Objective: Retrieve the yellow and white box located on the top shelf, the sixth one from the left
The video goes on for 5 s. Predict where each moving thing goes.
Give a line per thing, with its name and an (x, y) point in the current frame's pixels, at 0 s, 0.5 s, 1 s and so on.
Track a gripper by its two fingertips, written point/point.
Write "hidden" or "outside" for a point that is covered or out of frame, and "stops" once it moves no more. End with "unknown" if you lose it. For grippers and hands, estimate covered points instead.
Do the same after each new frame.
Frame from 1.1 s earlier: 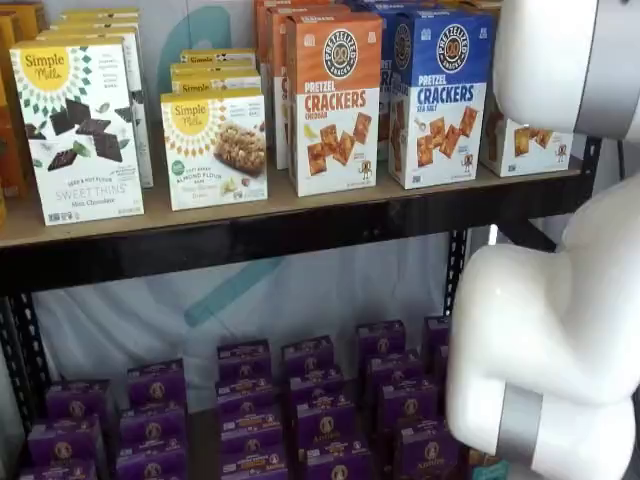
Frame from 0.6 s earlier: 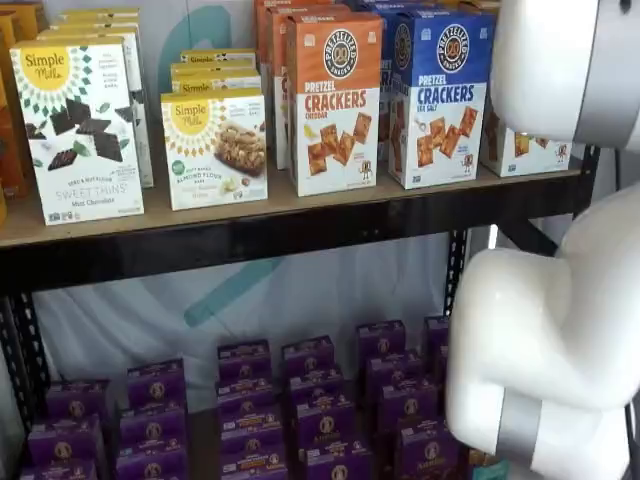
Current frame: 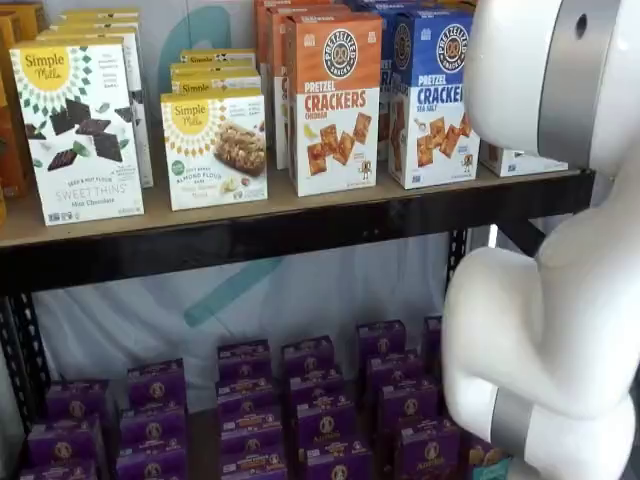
robot gripper: outside outside outside (548, 95)/(632, 92) (531, 87)/(613, 84) (520, 82)/(601, 79) (512, 79)/(592, 76) (506, 76)/(585, 73) (504, 76)/(582, 73) stops

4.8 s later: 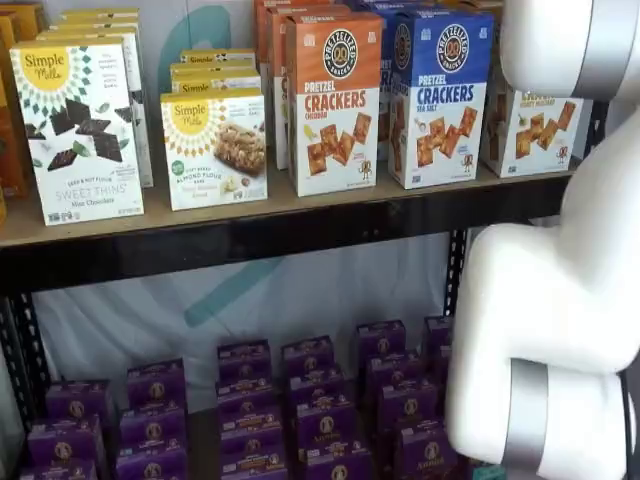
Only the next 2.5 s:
yellow and white pretzel crackers box: (537, 92) (537, 92) (537, 91) (537, 91) (544, 87) (561, 97)
robot gripper: (507, 76)/(579, 73) (507, 75)/(579, 72) (508, 75)/(578, 72) (508, 74)/(578, 71) (515, 71)/(587, 68) (532, 81)/(607, 78)

